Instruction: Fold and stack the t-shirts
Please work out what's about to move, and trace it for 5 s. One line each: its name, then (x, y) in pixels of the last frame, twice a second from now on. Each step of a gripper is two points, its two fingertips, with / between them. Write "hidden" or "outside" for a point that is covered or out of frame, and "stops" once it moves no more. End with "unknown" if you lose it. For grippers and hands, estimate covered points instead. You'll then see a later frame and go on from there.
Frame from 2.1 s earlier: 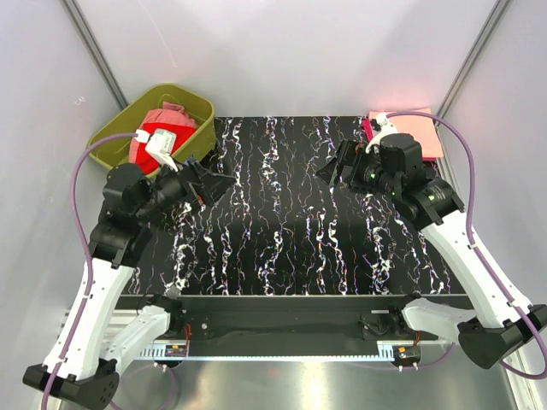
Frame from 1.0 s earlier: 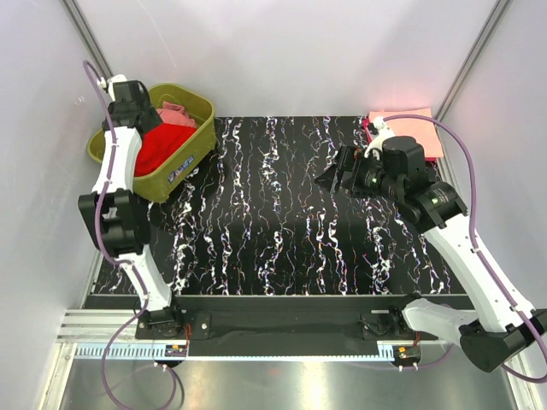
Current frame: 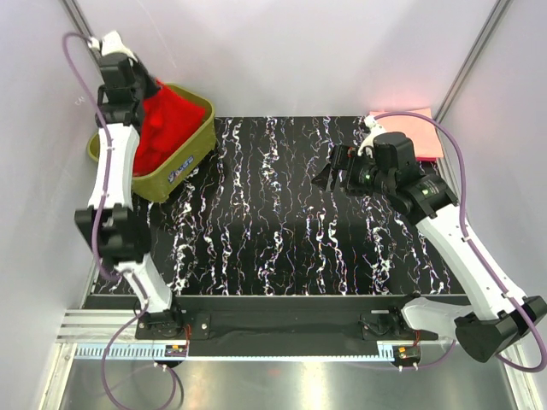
red t-shirt: (165, 126) (192, 123) (244, 178) (283, 217) (284, 217) (291, 218) (312, 219) (316, 220) (308, 220) (301, 215) (302, 214)
left gripper: (156, 89)/(159, 85) (195, 84)/(197, 81) (230, 137)/(240, 130) (251, 199)/(262, 181) (258, 236)/(256, 200) (255, 223)/(253, 190) (256, 209)/(253, 179) (267, 201)/(266, 179) (257, 194)/(259, 190) stops
right gripper: (312, 181)/(332, 191) (311, 180)/(332, 191) (313, 186)/(332, 196) (315, 201)/(334, 211) (319, 225)/(334, 233) (334, 223)/(340, 226) (368, 194)/(376, 198) (356, 178)/(373, 186) (321, 238)/(340, 242) (299, 277)/(308, 284) (286, 284)/(293, 291)

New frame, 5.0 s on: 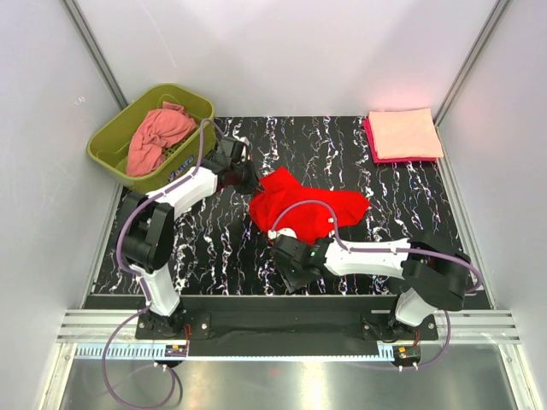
red t-shirt: (302, 214) (301, 209) (293, 197) (298, 201) (331, 205) (332, 209) (331, 210) (330, 210) (330, 210) (327, 209) (317, 176)
left gripper: (259, 190)/(261, 187) (257, 181)/(258, 177) (244, 154)/(248, 150) (240, 164)/(248, 160) (249, 176)/(265, 171) (258, 204)/(258, 180) (259, 208)/(259, 184) (260, 212)/(260, 187) (258, 215)/(259, 200) (254, 205)/(257, 199) (221, 141)/(224, 137)
right gripper: (285, 284)/(293, 291) (300, 256)/(303, 260) (334, 179)/(336, 183) (353, 175)/(355, 179) (388, 167)/(390, 171) (382, 176)/(385, 180) (381, 177)/(384, 180) (381, 177)/(383, 180) (379, 178)/(382, 181) (374, 175)/(377, 178) (420, 130)/(421, 135)

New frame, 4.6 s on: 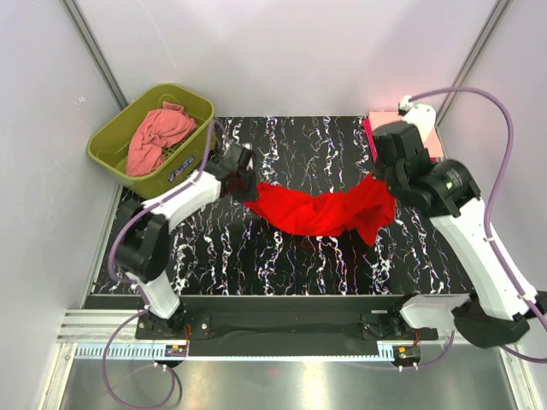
red t-shirt: (327, 209) (313, 164) (306, 195) (301, 225) stops
left gripper: (253, 201)/(256, 197) (209, 118)/(212, 114) (226, 157)/(232, 153) (240, 196)/(257, 193) (236, 206)/(255, 200) (234, 218)/(250, 210) (235, 217)/(249, 209) (240, 206)/(252, 200) (240, 205)/(248, 199) (235, 215)/(241, 209) (231, 228)/(240, 221)
right gripper: (373, 173)/(375, 177) (438, 114)/(439, 119) (405, 153)/(407, 157) (372, 191)/(375, 194) (371, 190)/(375, 194) (371, 190)/(375, 193) (370, 190)/(374, 193) stops

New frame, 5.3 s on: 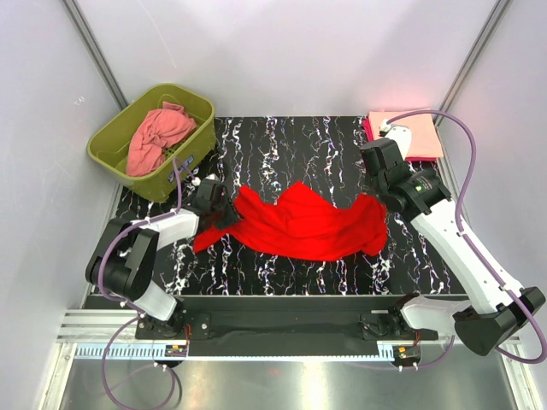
red t-shirt: (301, 225) (301, 225) (301, 225) (301, 225) (302, 222) (301, 209) (294, 178) (295, 201) (300, 207) (305, 201) (309, 197)
left gripper: (231, 226)/(242, 218) (233, 220)/(243, 213) (236, 214)/(243, 208) (237, 209)/(242, 205) (232, 188)/(235, 184) (210, 162)/(213, 158) (161, 128)/(164, 124) (181, 106)/(183, 101) (197, 133)/(199, 129) (203, 176)/(205, 172) (207, 211)/(209, 207)
right gripper: (366, 191)/(369, 195) (365, 191)/(368, 195) (363, 191)/(367, 195) (361, 191)/(364, 195) (363, 178)/(366, 181) (385, 162)/(388, 165) (442, 141)/(443, 146) (427, 110)/(428, 116) (411, 136)/(412, 140) (403, 182)/(405, 186) (397, 219)/(398, 222)

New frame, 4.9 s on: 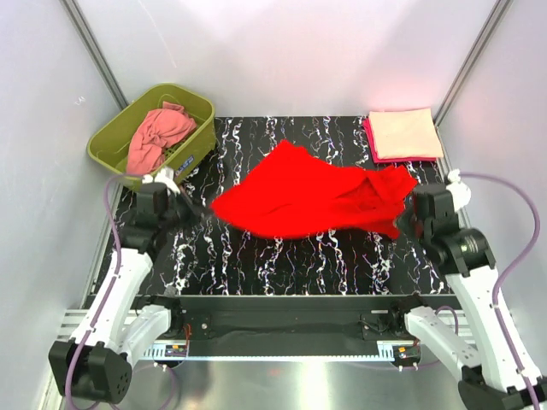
red t-shirt: (309, 196) (308, 204) (304, 212) (295, 188) (291, 138) (302, 119) (294, 189) (294, 198) (293, 195) (292, 189) (291, 187)
left gripper: (209, 214)/(211, 210) (188, 191)/(190, 187) (180, 189)/(182, 186) (176, 135)/(178, 132) (189, 58)/(190, 54) (175, 102)/(176, 98) (201, 211)/(203, 207) (206, 235)/(208, 232) (202, 235)/(203, 232) (202, 221)/(204, 218) (205, 209)/(207, 205)
right gripper: (397, 222)/(398, 225) (397, 193)/(399, 197) (397, 187)/(398, 190) (405, 131)/(406, 135) (394, 50)/(395, 54) (426, 90)/(427, 95) (390, 213)/(391, 216) (387, 228)/(389, 231) (380, 215)/(383, 218) (370, 187)/(373, 190) (361, 172)/(365, 175)

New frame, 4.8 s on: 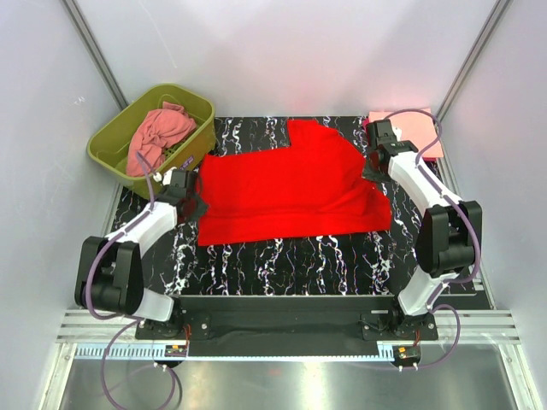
left gripper: (205, 210)/(207, 206) (206, 207)/(208, 203) (205, 209)/(208, 203) (209, 207)/(219, 196) (215, 221)/(232, 207) (216, 231)/(234, 218) stops
right gripper: (362, 176)/(366, 179) (360, 167)/(363, 169) (354, 165)/(368, 167) (350, 151)/(369, 157) (351, 176)/(367, 185) (352, 190)/(366, 199) (351, 186)/(365, 196) (351, 185)/(364, 194) stops

